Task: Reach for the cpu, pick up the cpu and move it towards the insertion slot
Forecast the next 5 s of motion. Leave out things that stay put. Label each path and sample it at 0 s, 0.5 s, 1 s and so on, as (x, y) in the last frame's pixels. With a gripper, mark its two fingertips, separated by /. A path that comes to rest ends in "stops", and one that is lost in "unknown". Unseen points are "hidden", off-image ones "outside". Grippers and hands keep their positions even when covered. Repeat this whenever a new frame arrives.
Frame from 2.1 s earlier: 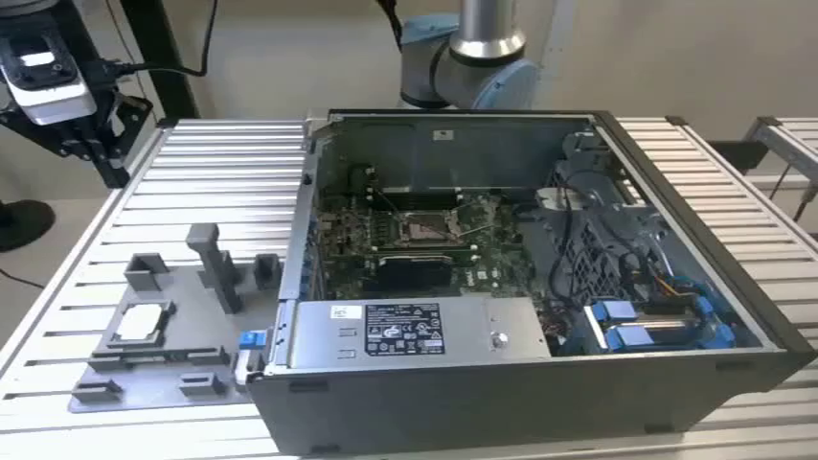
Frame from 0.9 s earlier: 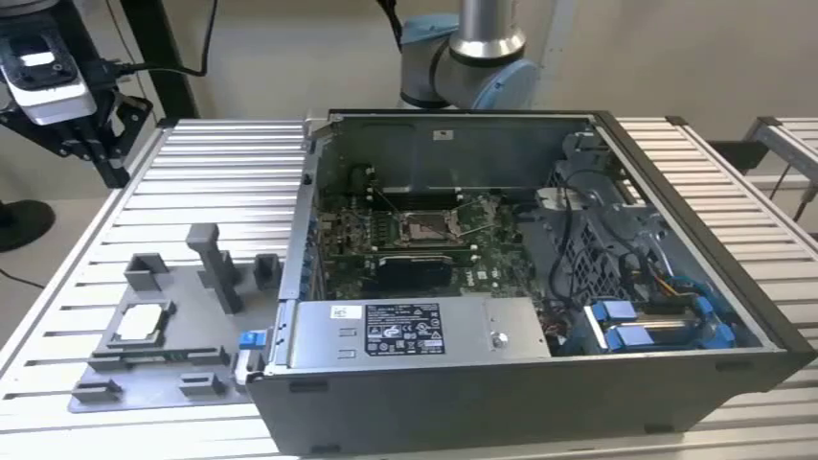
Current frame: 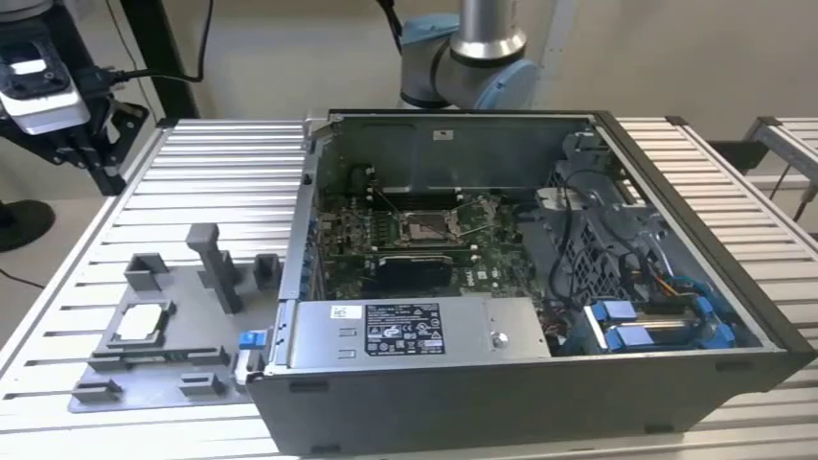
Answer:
black two-finger gripper: (110, 193)/(119, 192) (104, 200)/(113, 199) (99, 208)/(107, 207) (93, 215)/(102, 214) (89, 220)/(98, 218) (89, 220)/(98, 218) (84, 220)/(102, 218) (56, 215)/(123, 215) stops

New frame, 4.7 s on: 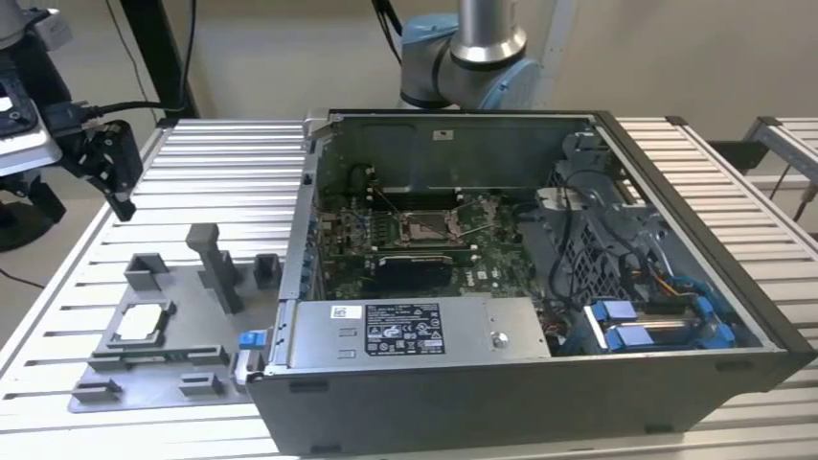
black two-finger gripper: (59, 220)/(125, 218) (59, 220)/(125, 218) (60, 222)/(126, 221) (61, 226)/(128, 225) (63, 231)/(130, 229) (64, 235)/(131, 232) (66, 239)/(132, 236) (68, 243)/(134, 241) (70, 249)/(136, 246) (73, 254)/(138, 251) (76, 260)/(140, 257)

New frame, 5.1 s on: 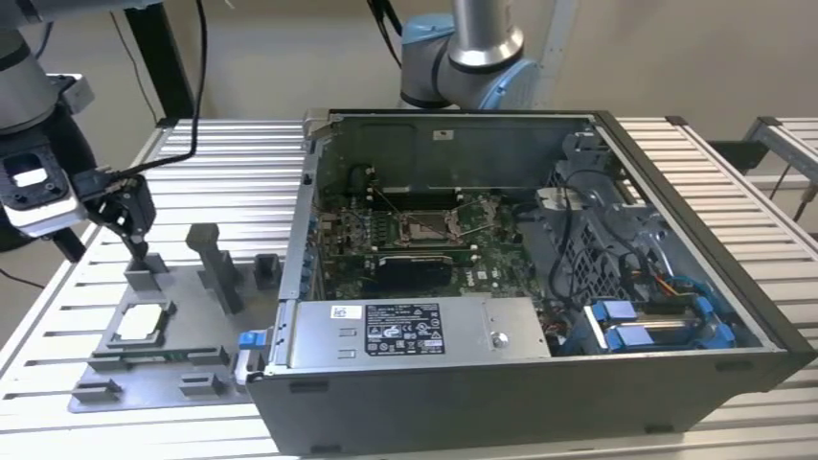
black two-finger gripper: (77, 261)/(141, 258) (80, 265)/(144, 263) (84, 270)/(146, 267) (87, 276)/(149, 273) (88, 283)/(150, 279) (88, 290)/(150, 286) (90, 296)/(151, 292) (94, 302)/(153, 298) (97, 307)/(155, 303) (100, 313)/(159, 309) (103, 318)/(161, 314)

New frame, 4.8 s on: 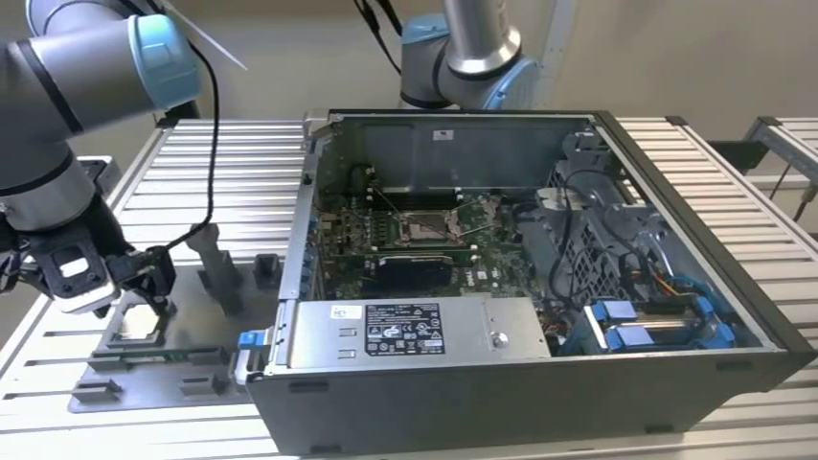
black two-finger gripper: (102, 316)/(160, 312) (105, 320)/(162, 317) (107, 324)/(164, 321) (109, 327)/(165, 323) stops

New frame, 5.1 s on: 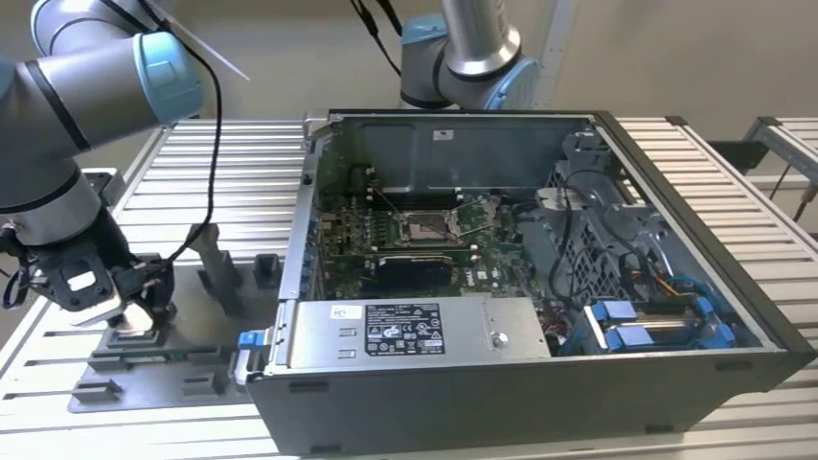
square silver CPU: (137, 318) (132, 311) (126, 303) (119, 292) (111, 282) (104, 272) (95, 260) (82, 246) (69, 231) (60, 219) (58, 211)
black two-finger gripper: (114, 325)/(159, 322) (110, 318)/(154, 316) (104, 310)/(149, 308) (96, 300)/(142, 297) (88, 290)/(135, 287) (80, 280)/(128, 277) (70, 267)/(119, 265) (58, 251)/(108, 249) (45, 236)/(96, 233) (36, 223)/(89, 220) (34, 215)/(88, 213)

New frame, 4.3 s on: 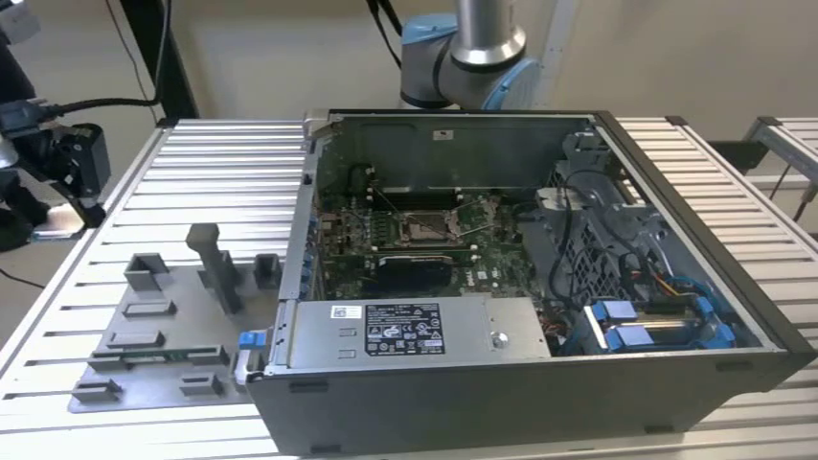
square silver CPU: (61, 222) (59, 215) (57, 207) (55, 199) (62, 194) (85, 193) (114, 192) (143, 190) (166, 190) (190, 189) (213, 188)
black two-finger gripper: (37, 226)/(89, 224) (35, 218)/(88, 216) (32, 210)/(87, 208) (30, 202)/(86, 200) (37, 197)/(94, 195) (59, 197)/(117, 195) (89, 196)/(144, 195) (118, 195)/(172, 194) (142, 195)/(195, 194) (165, 194)/(218, 193) (189, 193)/(241, 193)

